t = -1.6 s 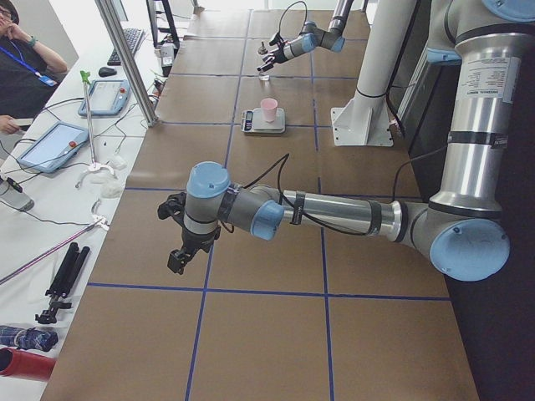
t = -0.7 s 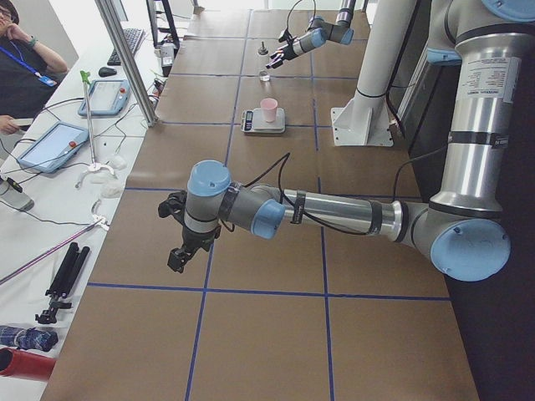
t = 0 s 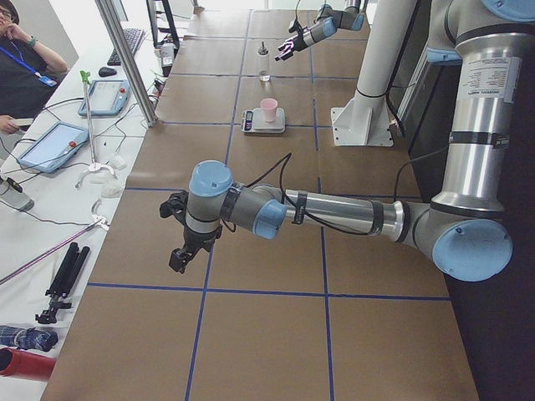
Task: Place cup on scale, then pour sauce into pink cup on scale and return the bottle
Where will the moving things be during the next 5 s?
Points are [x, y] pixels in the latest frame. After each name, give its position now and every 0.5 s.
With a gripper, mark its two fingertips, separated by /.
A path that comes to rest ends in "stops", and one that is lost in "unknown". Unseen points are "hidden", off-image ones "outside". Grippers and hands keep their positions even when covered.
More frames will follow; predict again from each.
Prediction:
robot's left gripper: [182, 270]/[206, 251] [184, 272]/[208, 253] [183, 271]/[208, 252] [182, 269]/[206, 250] [184, 270]/[208, 251] [196, 281]/[217, 258] [211, 300]/[230, 274] [232, 315]/[247, 287] [224, 315]/[240, 287] [217, 308]/[232, 280] [215, 309]/[230, 280]
robot's right gripper: [277, 59]/[280, 49] [277, 43]/[281, 32] [268, 33]/[271, 21] [254, 15]/[257, 2] [255, 8]/outside [267, 9]/[264, 1] [270, 15]/[268, 7] [268, 11]/[267, 3] [269, 6]/[269, 0] [269, 9]/[270, 3] [266, 10]/[267, 4]

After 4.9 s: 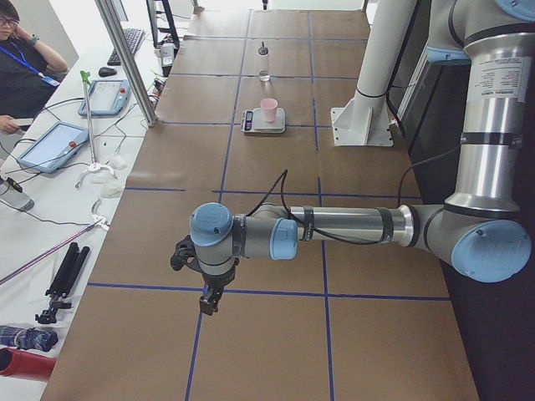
robot's left gripper: [215, 308]/[230, 280] [220, 307]/[230, 276] [223, 301]/[229, 270] [222, 300]/[228, 268] [223, 299]/[229, 268] [222, 298]/[229, 267] [222, 297]/[229, 265] stops

